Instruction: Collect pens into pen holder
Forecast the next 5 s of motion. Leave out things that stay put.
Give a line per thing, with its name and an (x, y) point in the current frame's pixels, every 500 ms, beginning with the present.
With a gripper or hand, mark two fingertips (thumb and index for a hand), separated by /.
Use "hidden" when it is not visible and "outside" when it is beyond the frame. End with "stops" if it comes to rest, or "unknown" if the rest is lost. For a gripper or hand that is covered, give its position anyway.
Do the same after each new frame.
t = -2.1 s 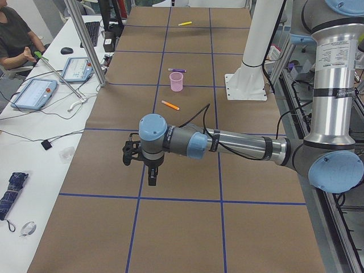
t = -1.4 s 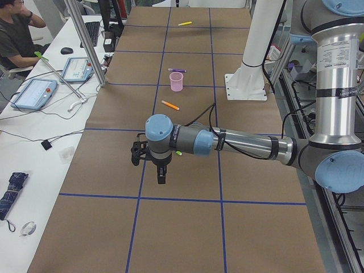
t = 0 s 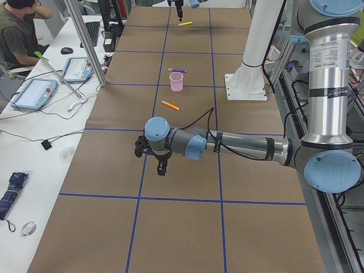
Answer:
yellow pen: (185, 24) (185, 24) (185, 24) (182, 24) (178, 23) (173, 22) (168, 25) (165, 33) (171, 54) (173, 63) (174, 71)
human hand on the right: (34, 11)/(32, 7) (38, 26)/(38, 23) (42, 41)/(44, 39) (43, 49)/(46, 49) (43, 50)/(44, 52) (42, 51)/(42, 55) stops
robot's left gripper: (164, 172)/(167, 154) (160, 166)/(164, 149) (158, 165)/(163, 147) (158, 165)/(163, 147) (158, 164)/(163, 147) (156, 154)/(160, 137) (155, 131)/(159, 116) (158, 128)/(165, 116) (158, 137)/(165, 125) (157, 138)/(164, 126) (158, 140)/(165, 128)
robot's right gripper: (180, 22)/(179, 18) (181, 25)/(179, 21) (182, 26)/(181, 23) (182, 27)/(181, 25) (181, 26)/(180, 25) (173, 25)/(173, 24) (162, 22)/(162, 21) (161, 31)/(161, 31) (168, 52)/(168, 51) (171, 62)/(171, 61) (170, 65)/(171, 64)

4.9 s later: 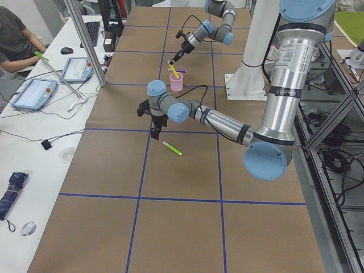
yellow pen: (173, 70) (174, 74) (175, 78) stops
green pen: (172, 148) (172, 148) (172, 148) (172, 148) (172, 148) (172, 136) (170, 112) (169, 88) (172, 85) (174, 82) (176, 80)
robot's left gripper: (157, 139)/(165, 128) (159, 146)/(167, 135) (166, 150)/(173, 140) (169, 148)/(175, 140) (168, 150)/(174, 143) (168, 145)/(170, 143) (165, 130)/(167, 129) (164, 88)/(165, 86) (167, 68)/(168, 66) (167, 67)/(168, 66) (166, 71)/(172, 65)
robot's right gripper: (170, 65)/(171, 64) (171, 64)/(173, 61) (172, 52)/(174, 50) (171, 48)/(174, 45) (170, 48)/(173, 45) (169, 48)/(173, 45) (169, 48)/(172, 45) (170, 44)/(173, 41) (171, 39)/(173, 35) stops

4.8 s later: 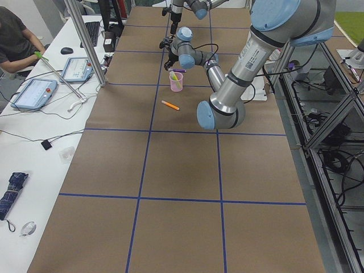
robot's left gripper: (167, 70)/(170, 66) (163, 71)/(171, 63) (159, 84)/(166, 74) (157, 90)/(163, 80) (156, 90)/(162, 80) (156, 90)/(162, 81) (157, 90)/(163, 80) (157, 89)/(163, 79) (158, 92)/(164, 81) (158, 96)/(164, 86) (158, 98)/(164, 88)
robot's right gripper: (172, 39)/(174, 35) (171, 46)/(174, 43) (170, 59)/(173, 55) (169, 68)/(172, 64) (171, 72)/(173, 68) (173, 73)/(175, 70) (174, 72)/(175, 71) (170, 66)/(170, 65) (166, 58)/(167, 58) (171, 64)/(172, 63) (173, 66)/(173, 65)

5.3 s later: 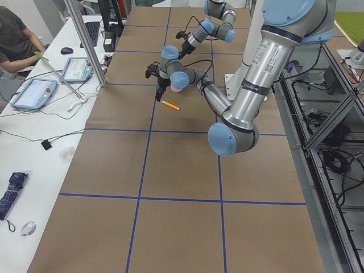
orange pen: (171, 105) (171, 105) (171, 105) (171, 105) (171, 105) (171, 105) (167, 90) (162, 70) (165, 68) (170, 69) (175, 76)
human hand on the left: (40, 54)/(44, 56) (50, 46)/(55, 47) (59, 42)/(64, 42) (62, 46)/(69, 46) stops
robot's left gripper: (159, 101)/(164, 91) (163, 105)/(169, 97) (167, 105)/(172, 97) (165, 106)/(170, 100) (166, 107)/(170, 102) (168, 105)/(169, 104) (164, 95)/(165, 94) (159, 69)/(160, 68) (162, 65)/(163, 63) (166, 66)/(168, 65) (168, 69)/(171, 65)
robot's right gripper: (172, 65)/(174, 63) (173, 55)/(177, 52) (170, 47)/(174, 42) (170, 41)/(173, 36) (170, 41)/(173, 36) (170, 41)/(173, 35) (169, 40)/(172, 35) stops

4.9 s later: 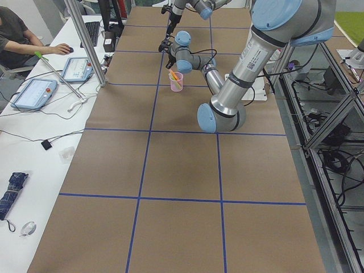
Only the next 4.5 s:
human hand on the right: (43, 49)/(45, 51) (43, 49)/(45, 51) (43, 49)/(45, 51) (43, 49)/(45, 51) (43, 49)/(45, 51) (43, 49)/(45, 51) (43, 49)/(45, 51) (51, 45)/(55, 46) (68, 38)/(73, 38) (84, 31)/(90, 30)
robot's left gripper: (169, 68)/(171, 66) (167, 70)/(174, 61) (151, 97)/(158, 86) (136, 140)/(146, 128) (141, 170)/(149, 153) (147, 178)/(152, 160) (147, 180)/(152, 162) (147, 184)/(153, 165) (146, 180)/(152, 162) (146, 178)/(152, 160)
robot's right gripper: (167, 39)/(171, 33) (167, 38)/(171, 33) (163, 31)/(166, 25) (161, 21)/(162, 15) (164, 12)/(164, 7) (169, 11)/(170, 7) stops

